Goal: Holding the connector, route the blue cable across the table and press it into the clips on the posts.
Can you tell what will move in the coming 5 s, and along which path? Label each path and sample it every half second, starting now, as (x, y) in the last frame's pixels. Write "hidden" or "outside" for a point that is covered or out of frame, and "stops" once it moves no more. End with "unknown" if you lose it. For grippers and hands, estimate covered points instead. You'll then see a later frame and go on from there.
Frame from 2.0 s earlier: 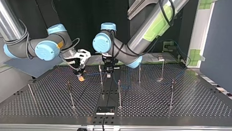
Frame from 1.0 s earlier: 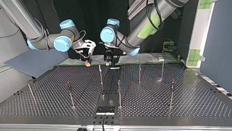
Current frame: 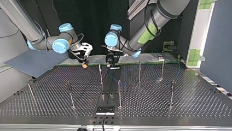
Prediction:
blue cable: (139, 67) (138, 67) (135, 69) (133, 70) (131, 71) stops
robot's left gripper: (109, 66) (109, 71) (110, 78) (109, 74) (108, 72) (106, 66) (95, 59) (93, 59) (91, 62) (90, 66) (89, 69)
robot's right gripper: (86, 64) (83, 66) (79, 68) (75, 70) stops

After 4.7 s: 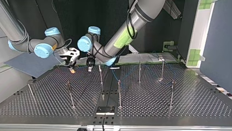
blue cable: (130, 71) (130, 71) (130, 72) (128, 73) (125, 74) (123, 75) (122, 76) (122, 75) (121, 75) stops
robot's left gripper: (90, 69) (89, 69) (89, 68) (87, 73) (85, 79) (85, 82) (83, 85) (78, 75) (79, 84) (83, 90) (83, 89)
robot's right gripper: (75, 69) (75, 69) (74, 69) (69, 76) (62, 81) (59, 85) (58, 87) (56, 84) (56, 85) (55, 89) (52, 90)

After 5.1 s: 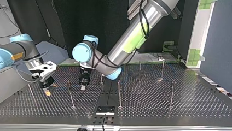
robot's left gripper: (83, 89) (83, 86) (84, 80) (79, 79) (82, 81) (85, 79) (91, 71) (92, 61) (101, 53) (108, 46) (118, 43)
robot's right gripper: (52, 90) (53, 90) (53, 90) (54, 89) (55, 89) stops

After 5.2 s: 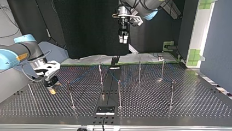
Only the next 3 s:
robot's left gripper: (124, 42) (132, 35) (136, 27) stops

